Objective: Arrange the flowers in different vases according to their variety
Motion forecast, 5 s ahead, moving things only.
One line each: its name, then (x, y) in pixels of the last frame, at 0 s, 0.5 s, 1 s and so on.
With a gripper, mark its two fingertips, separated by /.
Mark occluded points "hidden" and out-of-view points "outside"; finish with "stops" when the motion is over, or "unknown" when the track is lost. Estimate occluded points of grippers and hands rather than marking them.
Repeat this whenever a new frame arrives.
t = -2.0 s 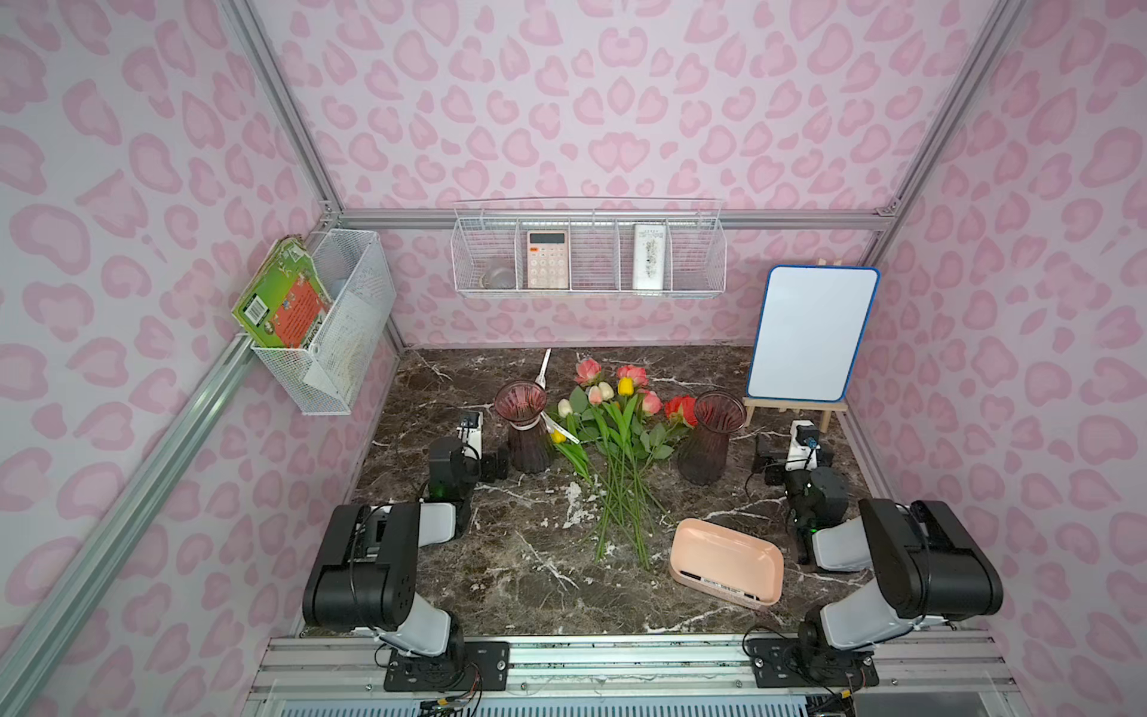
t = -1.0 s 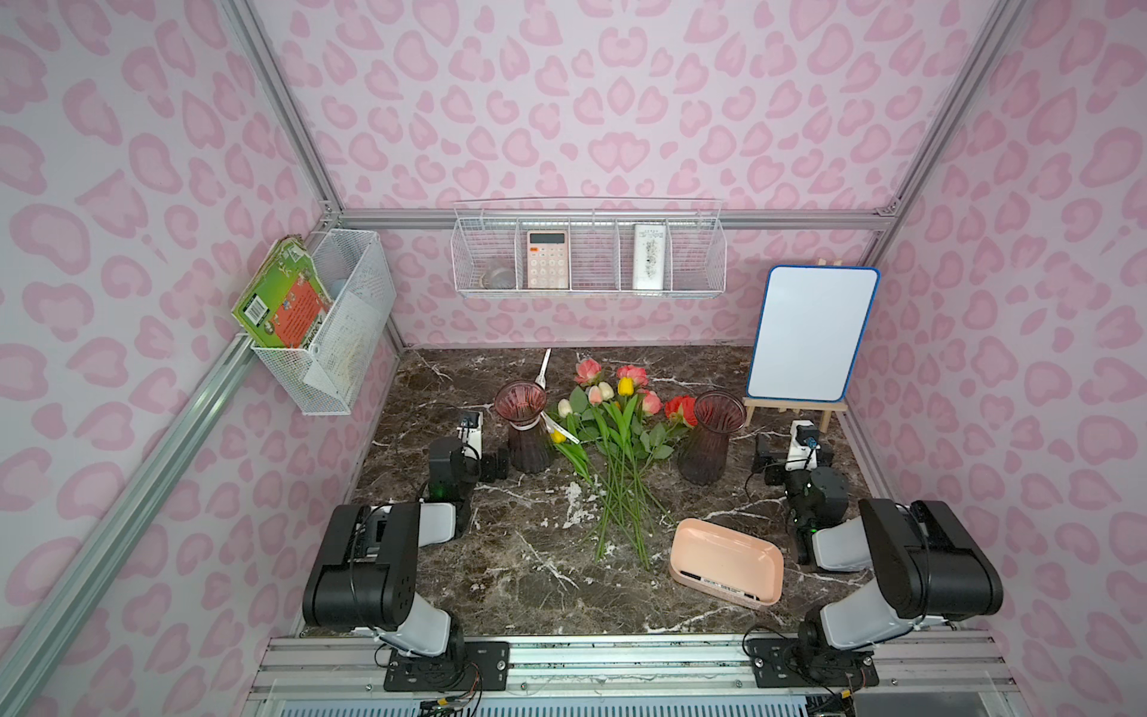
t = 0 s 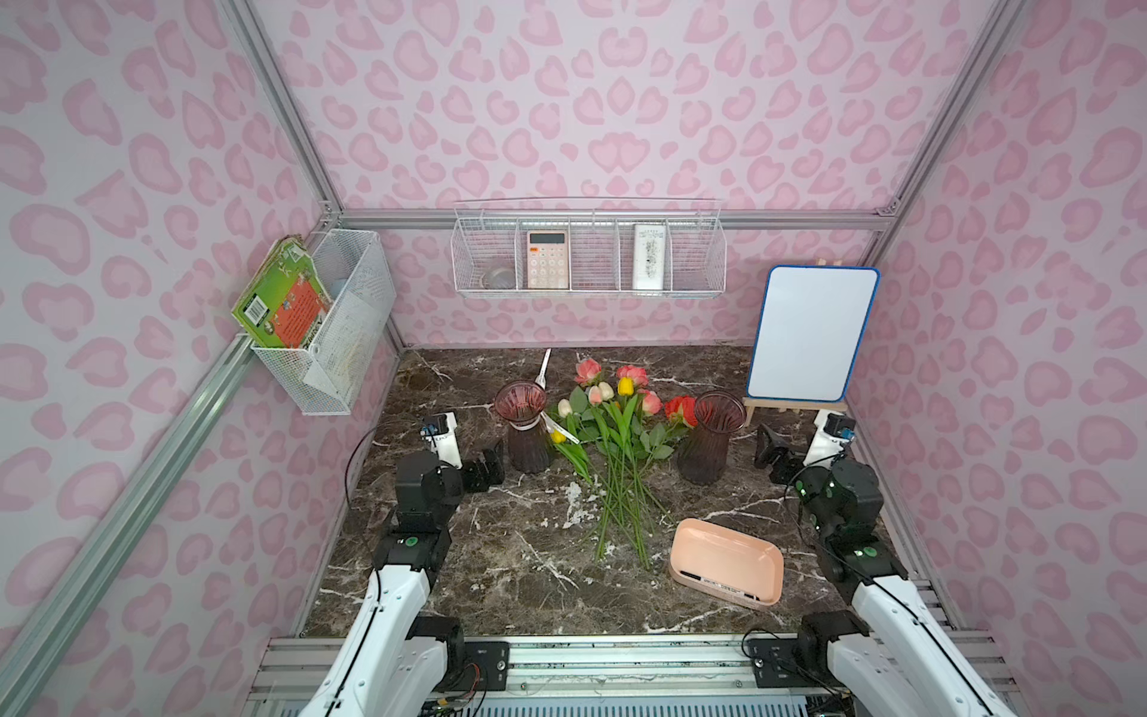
peach plastic tray: (726, 563) (726, 563) (726, 563) (726, 563) (764, 540) (806, 503) (810, 466) stops
robot's left gripper: (458, 445)/(502, 441) (487, 466)/(524, 466) (486, 472)/(521, 466) (482, 475)/(518, 467) (481, 476)/(518, 468) (481, 476)/(517, 468) (479, 476)/(516, 468) (479, 479)/(515, 468) (479, 489)/(513, 473) (498, 513)/(532, 498) (503, 512)/(542, 504)
robot's right gripper: (761, 426)/(806, 434) (716, 471)/(750, 473) (670, 524)/(701, 520) (656, 543)/(677, 540) (707, 526)/(709, 526) (769, 475)/(770, 475) (763, 446)/(766, 447) (765, 424)/(801, 435) (765, 419)/(812, 428) (675, 469)/(714, 454) (621, 491)/(641, 482)

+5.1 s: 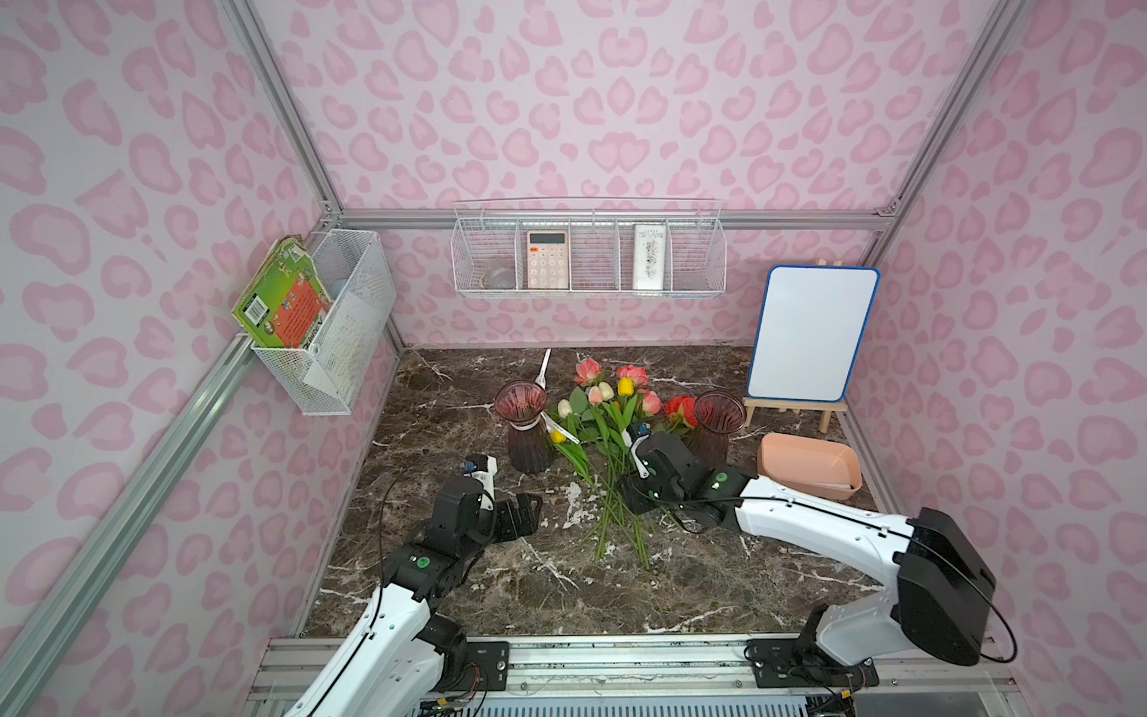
pale pink tulip: (609, 445) (609, 445) (609, 445) (609, 445) (630, 414) (693, 349) (786, 311) (742, 335) (724, 416) (699, 407) (699, 405)
robot's left gripper: (501, 508)/(541, 501) (495, 505)/(536, 499) (495, 505)/(536, 499) (494, 505)/(536, 499) (493, 503)/(535, 498) (493, 503)/(535, 498) (493, 503)/(535, 498) (494, 504)/(535, 499) (507, 504)/(545, 501) (562, 489)/(591, 491) (606, 475)/(623, 478)
robot's right gripper: (618, 484)/(637, 477) (611, 461)/(623, 457) (605, 463)/(615, 460) (612, 465)/(614, 464) (624, 446)/(626, 445) (684, 388)/(686, 388) (760, 346)/(762, 346) (729, 376)/(731, 376) (716, 393)/(738, 386) (711, 432)/(735, 423) (715, 454)/(737, 445)

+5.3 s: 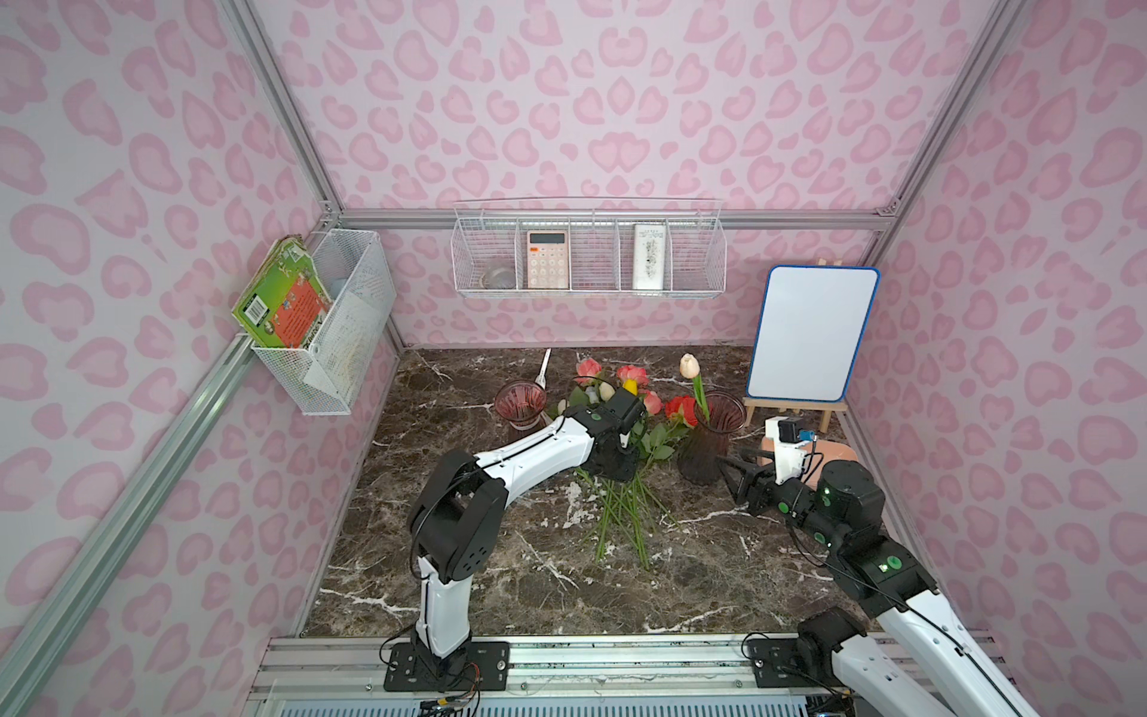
yellow tulip: (625, 437) (625, 437) (628, 436) (626, 399) (632, 348) (660, 357) (688, 385) (704, 404) stops
robot's left gripper: (615, 471)/(628, 474) (622, 466)/(635, 468) (622, 463)/(623, 463) (619, 441)/(621, 441) (632, 389)/(635, 390) (699, 346)/(702, 347) (730, 360)/(733, 361) (691, 371)/(726, 391) (593, 433)/(640, 452) (521, 473)/(569, 479) (518, 469)/(566, 473)
robot's right gripper: (716, 459)/(738, 451) (719, 462)/(742, 455) (719, 464)/(743, 456) (718, 464)/(741, 458) (720, 461)/(743, 456) (724, 460)/(747, 456) (722, 463)/(745, 459) (718, 466)/(741, 463) (678, 488)/(698, 479) (644, 482)/(656, 478) (630, 462)/(639, 460)

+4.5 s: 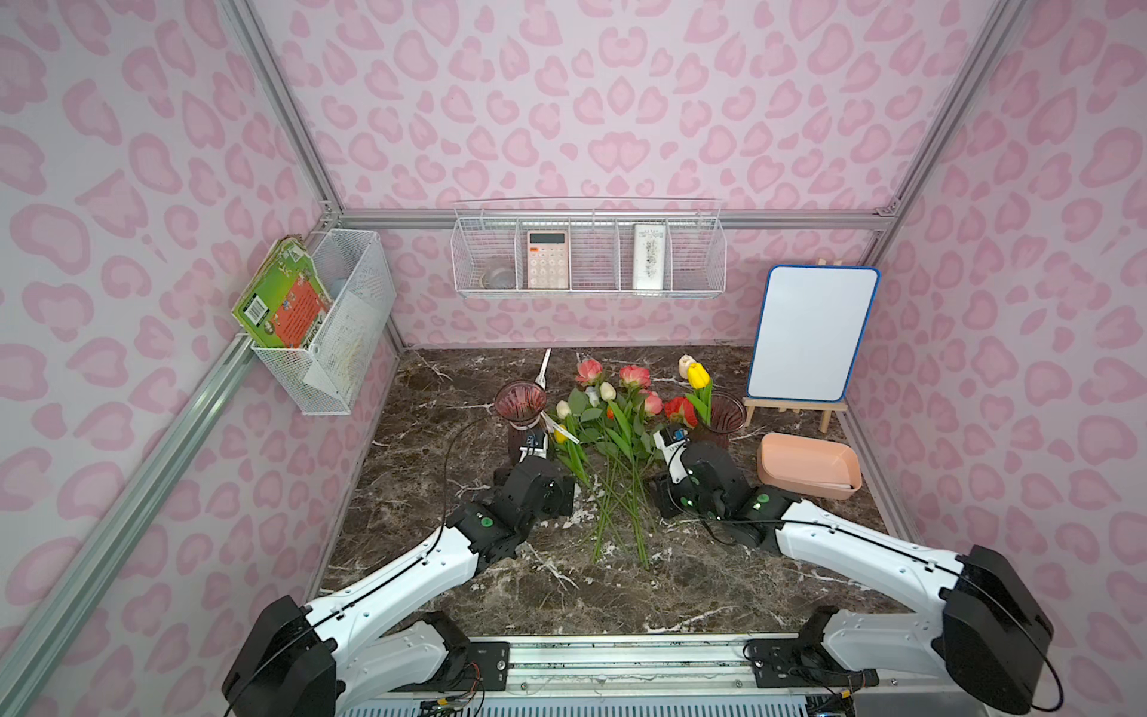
white tulip: (622, 441) (622, 441) (624, 441) (620, 428) (617, 416) (610, 424) (605, 445) stops
red rose: (656, 452) (656, 452) (656, 452) (653, 449) (651, 446) (665, 474) (667, 488) stops
pink rose: (636, 454) (636, 454) (636, 454) (632, 440) (627, 427) (610, 442) (610, 454) stops
robot's right gripper: (644, 482)/(656, 478) (630, 462)/(639, 460) (631, 456)/(637, 454) (633, 452)/(634, 452) (628, 438)/(629, 438) (617, 444)/(618, 444) (618, 458)/(625, 456) (611, 474)/(621, 470) (612, 475)/(619, 472) (619, 459)/(623, 458) (609, 464)/(616, 462)

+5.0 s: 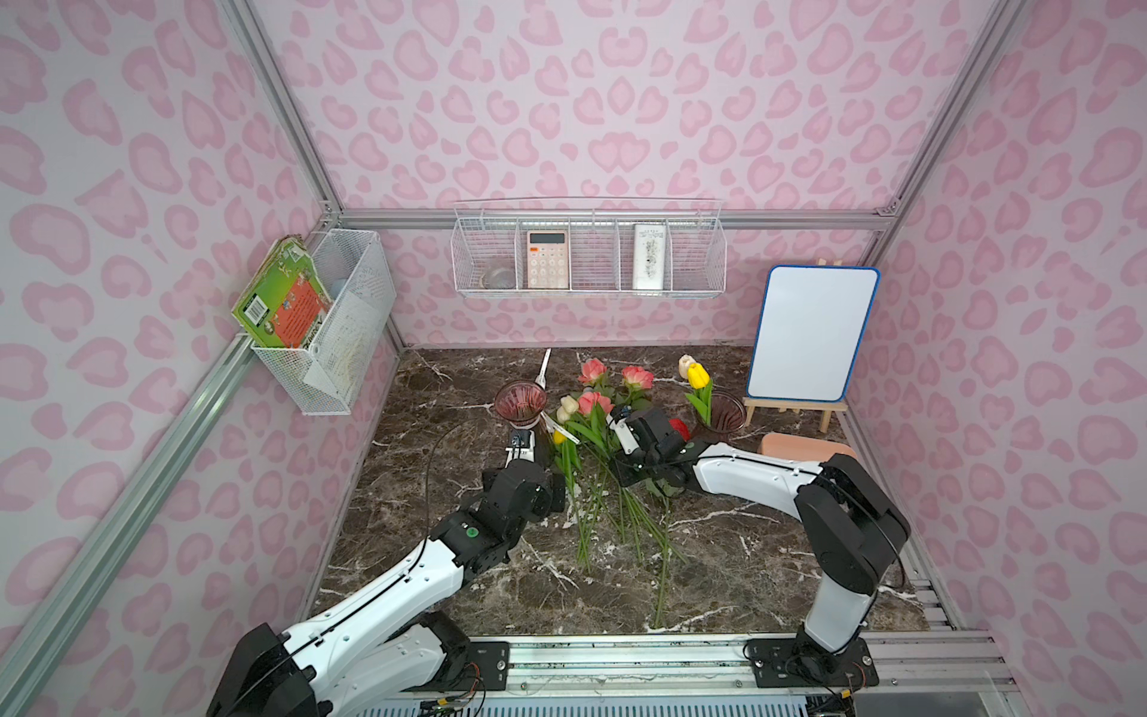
white tulip: (604, 450) (603, 450) (605, 437) (608, 415) (684, 352) (766, 307) (735, 337) (717, 388) (715, 398) stops
robot's left gripper: (512, 469)/(560, 473) (512, 469)/(559, 473) (511, 469)/(559, 472) (510, 470)/(558, 473) (509, 472)/(557, 475) (512, 471)/(560, 475) (512, 472)/(560, 476) (513, 473)/(561, 477) (509, 472)/(557, 474) (497, 474)/(545, 471) (481, 480)/(528, 470)
robot's right gripper: (609, 464)/(616, 462) (606, 465)/(613, 463) (606, 464)/(607, 463) (615, 447)/(616, 446) (671, 397)/(672, 397) (771, 353)/(772, 353) (730, 379)/(731, 378) (715, 397)/(740, 389) (670, 479)/(690, 472) (661, 506)/(675, 503) (662, 523)/(670, 522)

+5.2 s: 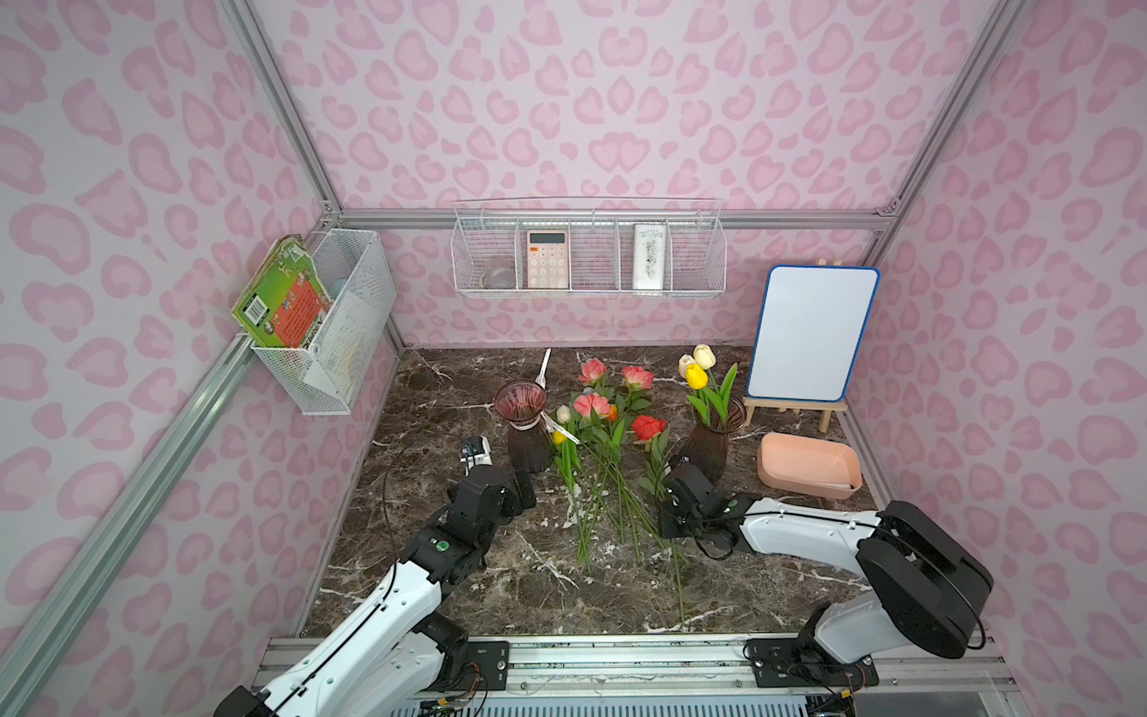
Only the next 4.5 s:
red rose: (661, 491) (638, 413) (587, 301) (524, 224) (500, 293) (513, 380) (533, 392) (554, 403) (538, 394) (522, 375)
purple glass vase with ribbon: (525, 427) (525, 427) (525, 427) (525, 427) (525, 427) (525, 427) (525, 427) (525, 427) (514, 422) (495, 414)
robot's right gripper: (664, 516)/(664, 516) (642, 458)/(644, 458) (585, 356)/(587, 355) (523, 289)/(524, 288) (507, 331)/(508, 330) (515, 371)/(526, 355) (560, 426)/(572, 413) (547, 443)/(558, 433) (528, 430)/(536, 423) (512, 417)/(520, 412)

